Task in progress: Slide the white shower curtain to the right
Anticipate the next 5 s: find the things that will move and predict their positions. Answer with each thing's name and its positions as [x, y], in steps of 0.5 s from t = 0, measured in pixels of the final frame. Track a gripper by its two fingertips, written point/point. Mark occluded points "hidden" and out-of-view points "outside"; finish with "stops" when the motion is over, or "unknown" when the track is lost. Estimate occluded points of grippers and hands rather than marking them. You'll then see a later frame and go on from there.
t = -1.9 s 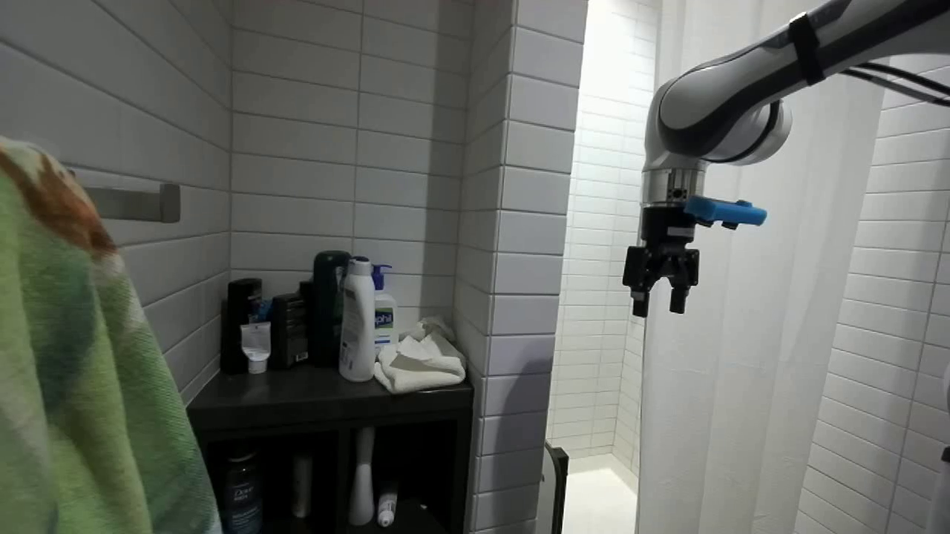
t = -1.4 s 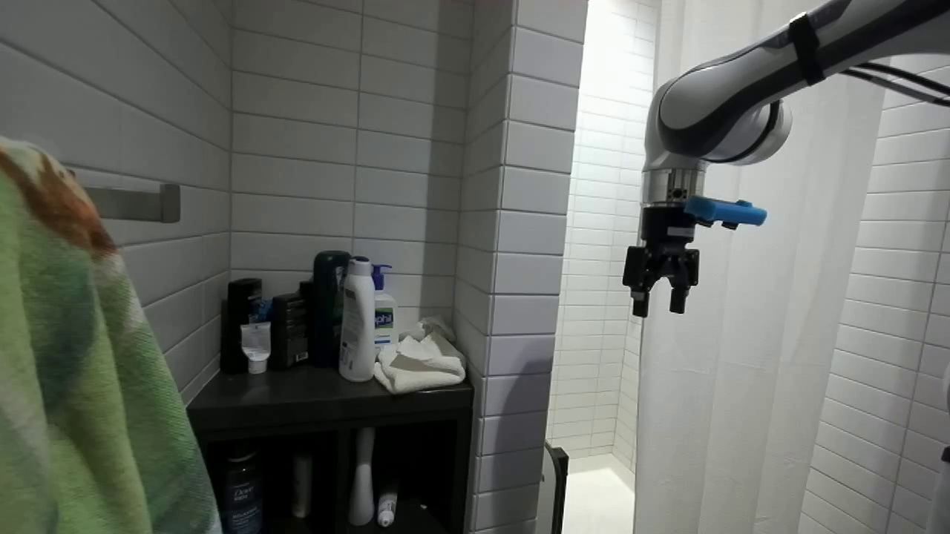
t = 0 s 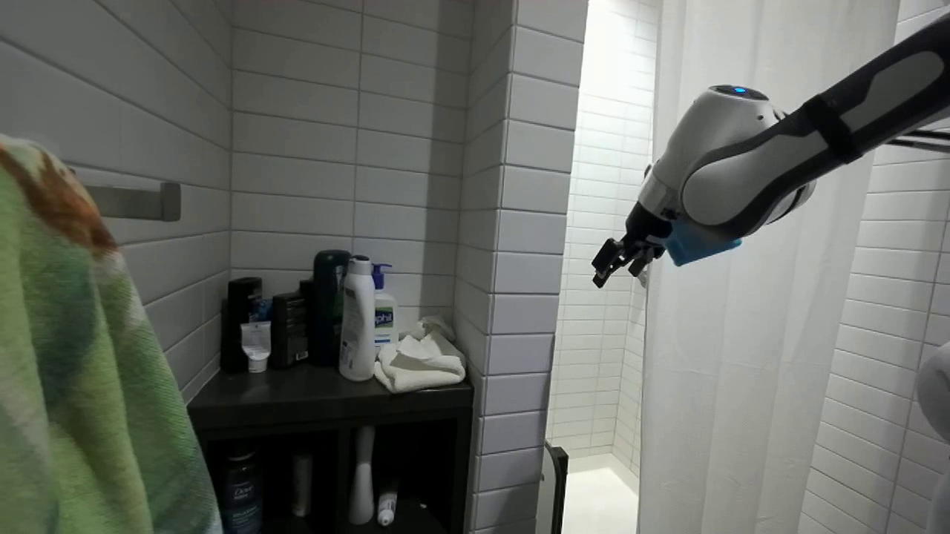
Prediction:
gripper: [630, 277]/[598, 287] [630, 265]/[597, 281] [630, 265]/[597, 281] [630, 265]/[597, 281] [622, 255]/[589, 270] [607, 226]/[576, 243] [620, 206]/[588, 225] [618, 199]/[585, 219] [625, 168]/[589, 190] [661, 144]/[620, 170] [687, 155]/[642, 179]

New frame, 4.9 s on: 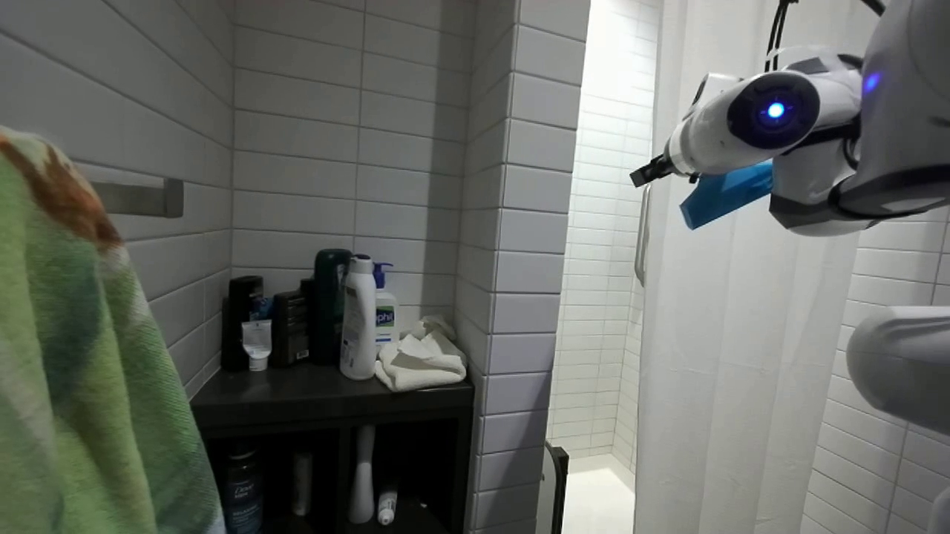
white shower curtain: [751, 258] [751, 258] [751, 258] [751, 258] [751, 258] [751, 258] [748, 258] [748, 258] [753, 258] [759, 258] [781, 258]
gripper: [686, 153]/[641, 177] [686, 154]/[641, 177] [692, 151]/[646, 173] [685, 155]/[639, 175] [661, 161]/[616, 179] [656, 181]/[614, 199] [659, 200]/[624, 215] [661, 187]/[648, 193] [666, 182]/[666, 182] [692, 184]/[692, 184] [730, 191]/[729, 191]

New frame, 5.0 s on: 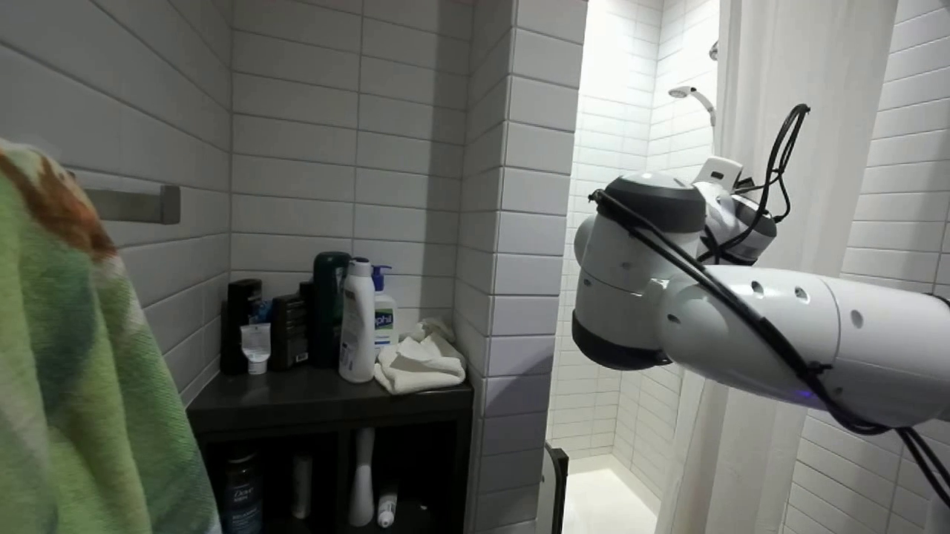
white shower curtain: [781, 258] [800, 263] [817, 261] [825, 262] [828, 265] [831, 268] [833, 270] [835, 272] [836, 273] [841, 273] [834, 269]
gripper: [730, 191]/[729, 191] [769, 193]/[768, 193] [799, 195]/[798, 195] [811, 195]/[810, 195] [832, 195]/[831, 196] [845, 199]/[845, 199] [845, 202]/[844, 202] [848, 203]/[848, 203] [854, 203]/[853, 203] [866, 203]/[865, 203] [872, 207]/[870, 208]

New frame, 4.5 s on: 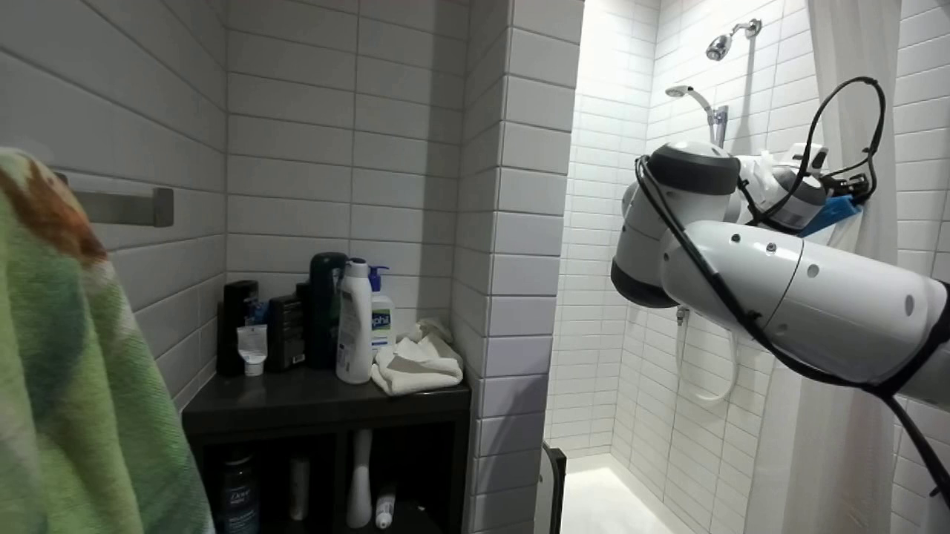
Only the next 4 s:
white shower curtain: [842, 273] [833, 268] [825, 264] [816, 261] [807, 260] stops
gripper: [867, 203]/[867, 203] [871, 210]/[869, 212] [850, 238]/[823, 246] [856, 238]/[826, 247] [837, 235]/[794, 247] [817, 256]/[773, 267] [813, 276]/[765, 285] [814, 307]/[761, 310] [804, 313]/[751, 311]

